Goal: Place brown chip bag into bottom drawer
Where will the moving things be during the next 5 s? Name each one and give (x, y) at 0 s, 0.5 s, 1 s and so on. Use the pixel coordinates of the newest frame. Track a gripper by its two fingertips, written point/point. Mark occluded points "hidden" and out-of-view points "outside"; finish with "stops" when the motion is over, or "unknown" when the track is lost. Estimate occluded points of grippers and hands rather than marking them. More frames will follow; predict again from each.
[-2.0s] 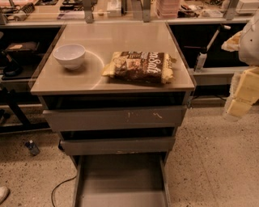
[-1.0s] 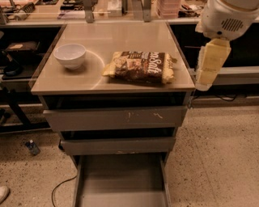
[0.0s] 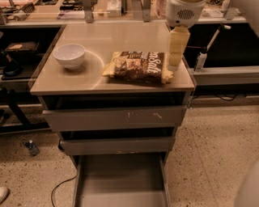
robot gripper: (172, 69)/(170, 25) (170, 67)/(168, 28) (164, 66)/(163, 30) (156, 67)/(156, 34) (148, 72)/(150, 42) (147, 76)/(150, 48) (147, 80)/(150, 55) (146, 80)/(149, 63) (146, 80)/(149, 65) (146, 78)/(149, 65) (148, 76)/(151, 63)

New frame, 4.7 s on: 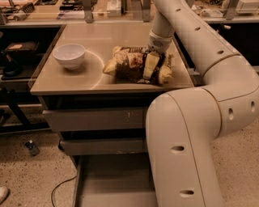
brown chip bag: (140, 65) (142, 62) (144, 59) (147, 58) (150, 56) (152, 63) (153, 84) (150, 96) (148, 105) (138, 134) (135, 146)
robot gripper: (146, 78)/(149, 65) (149, 74)/(152, 62) (151, 71)/(154, 59) (155, 71)/(158, 59) (158, 72)/(161, 60) (160, 80)/(163, 67) (161, 103)/(163, 89) (158, 112)/(161, 99) (156, 121)/(159, 108) (144, 149)/(147, 137) (139, 160)/(142, 148)

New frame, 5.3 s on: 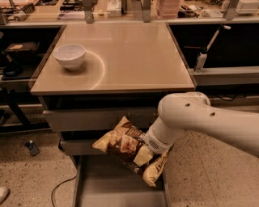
brown chip bag: (133, 150) (129, 162) (125, 174) (122, 178) (119, 182) (115, 183) (113, 184) (112, 182) (110, 181) (112, 183) (114, 185)
robot gripper: (137, 164)/(140, 152) (131, 175)/(134, 165) (125, 187)/(128, 177) (122, 191)/(125, 181) (119, 194)/(122, 185) (114, 194)/(117, 185) (111, 194)/(115, 186) (110, 192)/(113, 184) (108, 190)/(110, 182) (110, 191)/(113, 183) (111, 192)/(114, 185)

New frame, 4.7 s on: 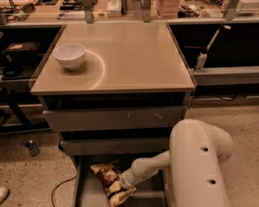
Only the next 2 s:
robot gripper: (110, 191)/(113, 184) (112, 193)/(115, 186) (113, 193)/(115, 185) (113, 193)/(115, 182) (115, 193)/(115, 177)

